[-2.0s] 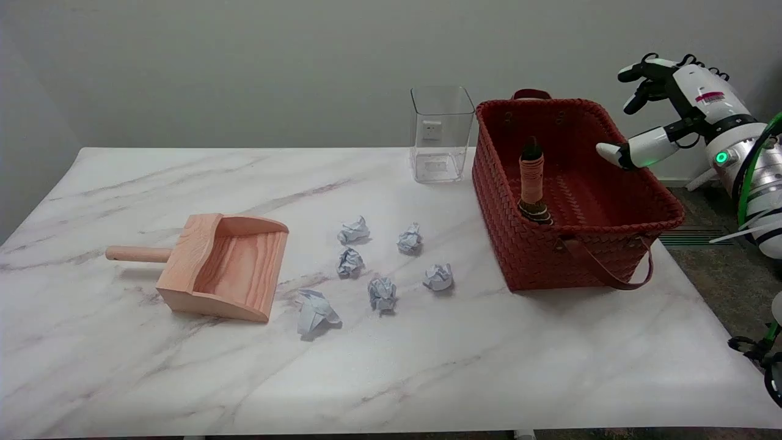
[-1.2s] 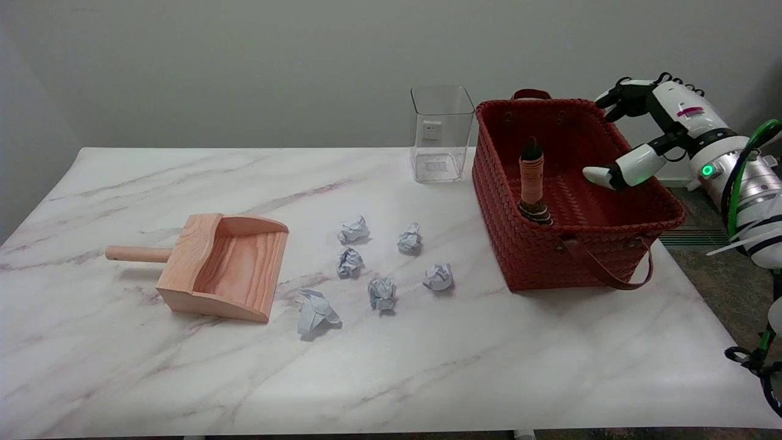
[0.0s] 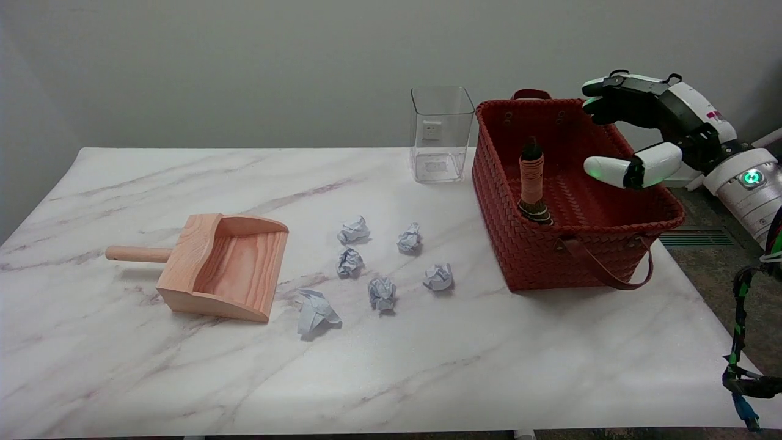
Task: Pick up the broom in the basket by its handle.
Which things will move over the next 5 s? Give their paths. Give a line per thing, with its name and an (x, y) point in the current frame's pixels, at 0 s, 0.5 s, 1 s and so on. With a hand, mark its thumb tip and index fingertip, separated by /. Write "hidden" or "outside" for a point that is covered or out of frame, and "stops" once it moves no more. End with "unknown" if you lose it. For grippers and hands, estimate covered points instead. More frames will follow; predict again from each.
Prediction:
small brown broom with wrapped handle: (535, 214) (535, 214) (535, 214) (535, 214) (535, 214) (535, 214) (535, 214) (535, 214) (549, 214) (569, 214) (573, 214)
five-fingered robot hand: (585, 164)/(583, 88) (577, 164)/(571, 86) (561, 171)/(549, 93) (545, 182)/(530, 105) (529, 191)/(513, 116) (517, 195)/(501, 124) (508, 185)/(495, 129) (503, 180)/(493, 131) (502, 174)/(500, 140) (503, 168)/(509, 152) (504, 164)/(508, 152)

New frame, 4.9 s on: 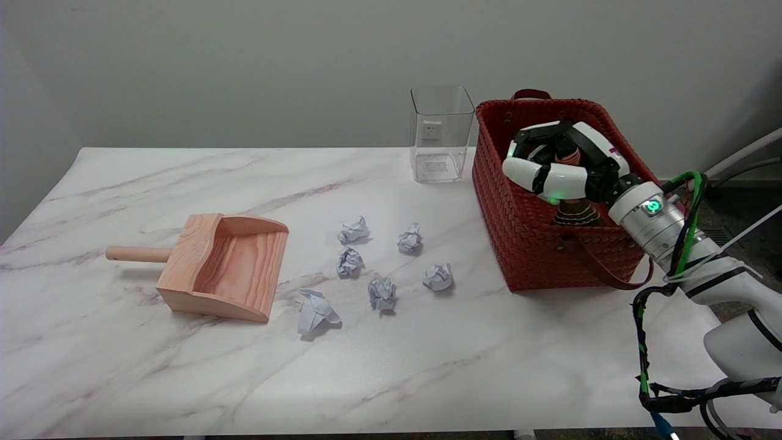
small brown broom with wrapped handle: (574, 214) (566, 214) (566, 214) (566, 214) (566, 215) (566, 216) (566, 216) (579, 217) (584, 219) (579, 211) (574, 198)
five-fingered robot hand: (503, 165)/(508, 152) (507, 160)/(505, 152) (508, 171)/(499, 139) (508, 182)/(492, 127) (516, 186)/(501, 127) (523, 190)/(509, 126) (529, 191)/(516, 131) (533, 183)/(530, 162) (537, 174)/(547, 167) (535, 160)/(547, 155) (532, 141)/(545, 137)

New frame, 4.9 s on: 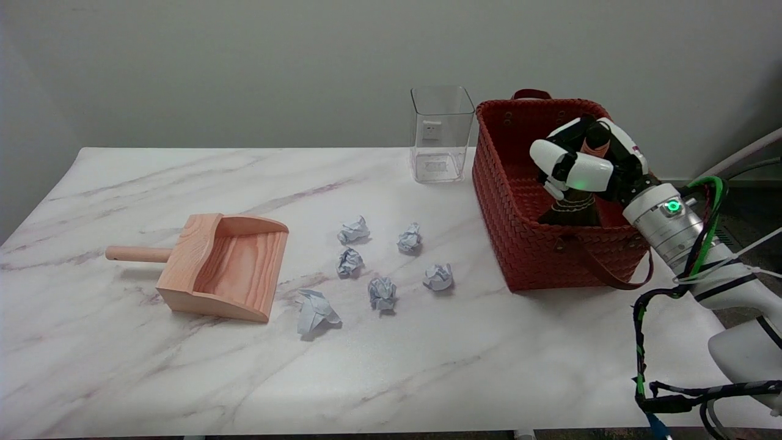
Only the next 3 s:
small brown broom with wrapped handle: (573, 203) (577, 176) (601, 126) (620, 75) (614, 35) (577, 24) (533, 30)
five-fingered robot hand: (532, 148)/(544, 144) (534, 112)/(549, 108) (557, 52)/(574, 47) (571, 16)/(589, 11) outside outside outside

